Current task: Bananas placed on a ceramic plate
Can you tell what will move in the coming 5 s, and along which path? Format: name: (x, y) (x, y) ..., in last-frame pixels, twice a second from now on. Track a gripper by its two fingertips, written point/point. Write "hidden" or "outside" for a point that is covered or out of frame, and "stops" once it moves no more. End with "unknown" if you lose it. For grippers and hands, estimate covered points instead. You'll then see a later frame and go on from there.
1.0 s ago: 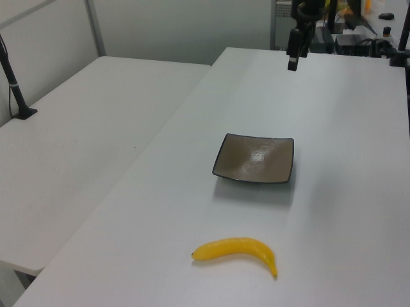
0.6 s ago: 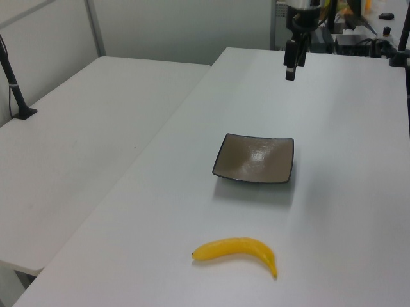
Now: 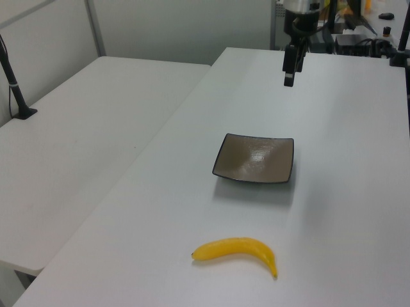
yellow banana: (238, 249) (238, 249) (238, 249) (238, 249) (238, 249) (238, 249) (238, 248) (237, 245) (233, 237) (230, 187) (248, 126)
gripper: (298, 71)/(289, 85) (284, 100)/(272, 114) (271, 152)/(261, 173) (251, 199)/(241, 223) (245, 223)/(237, 249) (244, 228)/(236, 253) (243, 233)/(237, 252) (241, 239)/(238, 249) (238, 235)/(235, 244) (235, 187)/(231, 194) (257, 118)/(255, 123)

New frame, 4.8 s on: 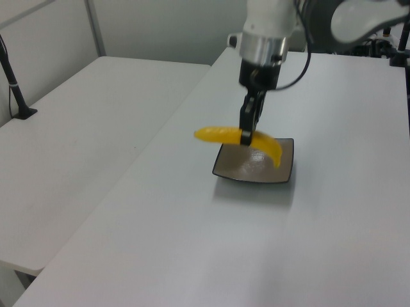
yellow banana: (243, 139) (258, 105) (268, 97) (263, 116) (255, 131) (253, 144) (254, 152) (253, 157) stops
gripper: (248, 140)/(244, 145) (266, 100)/(265, 104) (270, 95)/(271, 98) (266, 117)/(266, 121) (263, 134)/(259, 136) (263, 147)/(258, 149) (264, 157)/(257, 158) (264, 160)/(258, 161) (267, 158)/(255, 160) (268, 152)/(250, 156) (282, 109)/(267, 115)

